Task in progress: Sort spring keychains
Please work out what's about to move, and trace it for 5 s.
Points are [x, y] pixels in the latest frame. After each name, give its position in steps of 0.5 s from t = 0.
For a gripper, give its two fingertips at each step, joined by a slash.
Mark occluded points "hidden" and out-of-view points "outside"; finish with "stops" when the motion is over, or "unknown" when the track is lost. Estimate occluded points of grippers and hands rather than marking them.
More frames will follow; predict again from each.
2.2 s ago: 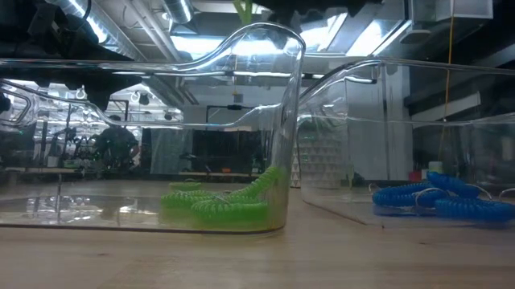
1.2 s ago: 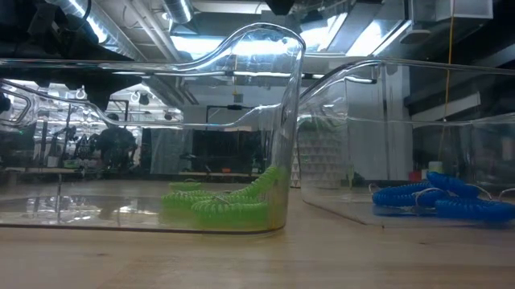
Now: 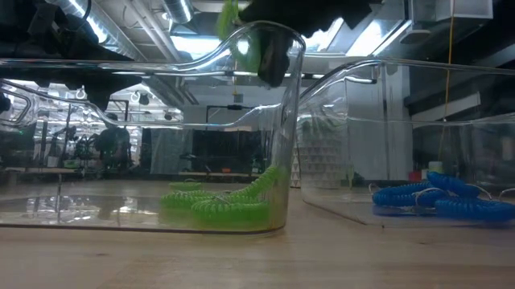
green spring keychain: [239, 36] [243, 58] [202, 167] [192, 193] stops
robot's right gripper: outside outside outside outside/[243, 1] outside [214, 12]/[213, 26] [192, 63]/[192, 71] [201, 127]/[202, 131] [202, 152]/[201, 153] [191, 151]/[192, 153] [198, 171]/[199, 172]

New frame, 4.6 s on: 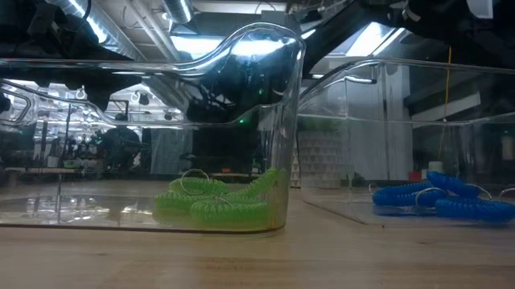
green spring keychain: hidden hidden hidden [202, 176] [219, 111] [230, 51] [234, 17] hidden hidden hidden [127, 78]
robot's right gripper: [192, 159]/[193, 161] [200, 172]/[201, 173] [208, 176]/[208, 176] [219, 155]/[219, 155] [223, 90]/[223, 90] [238, 26]/[238, 26] outside outside outside outside outside

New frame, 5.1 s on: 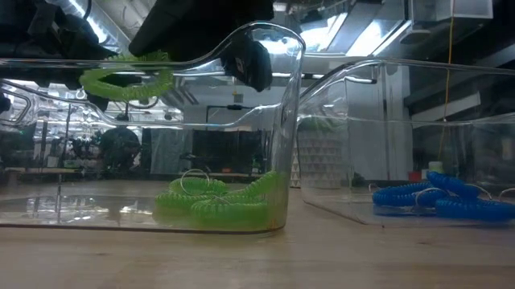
green spring keychain: [127, 78] [178, 186] [182, 198] stops
robot's right gripper: outside outside outside outside outside outside outside outside outside/[429, 9] [424, 19]/[411, 37] [424, 19]/[411, 37]

